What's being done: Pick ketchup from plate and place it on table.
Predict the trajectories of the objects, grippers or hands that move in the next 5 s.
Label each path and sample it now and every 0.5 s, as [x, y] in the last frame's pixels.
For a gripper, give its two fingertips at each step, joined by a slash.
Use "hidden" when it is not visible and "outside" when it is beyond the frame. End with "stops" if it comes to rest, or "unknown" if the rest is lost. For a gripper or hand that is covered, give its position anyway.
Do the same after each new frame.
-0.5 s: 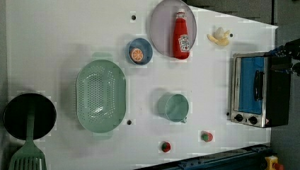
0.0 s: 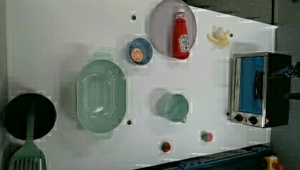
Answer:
red ketchup bottle: [181, 36] [181, 36] [181, 36] [181, 36] [181, 36] [183, 36] [184, 35] [187, 40] [220, 40] [256, 48] [227, 78]
black robot gripper: [270, 77]/[284, 96] [237, 69]/[253, 83] [205, 61]/[221, 69] [186, 50]/[201, 54] [178, 38]/[191, 41] [175, 35]/[185, 38] [174, 36]/[184, 38] [178, 41]/[187, 43] [210, 39]/[218, 42] [245, 46]/[252, 50] [217, 76]/[225, 78]

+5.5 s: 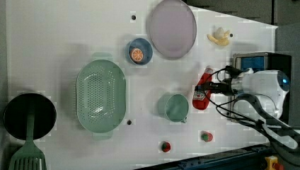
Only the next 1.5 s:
red ketchup bottle: [203, 90] [196, 91] stops
black robot gripper: [195, 88]/[203, 90] [196, 82]/[208, 86] [219, 58]/[232, 68] [263, 37]/[277, 56]

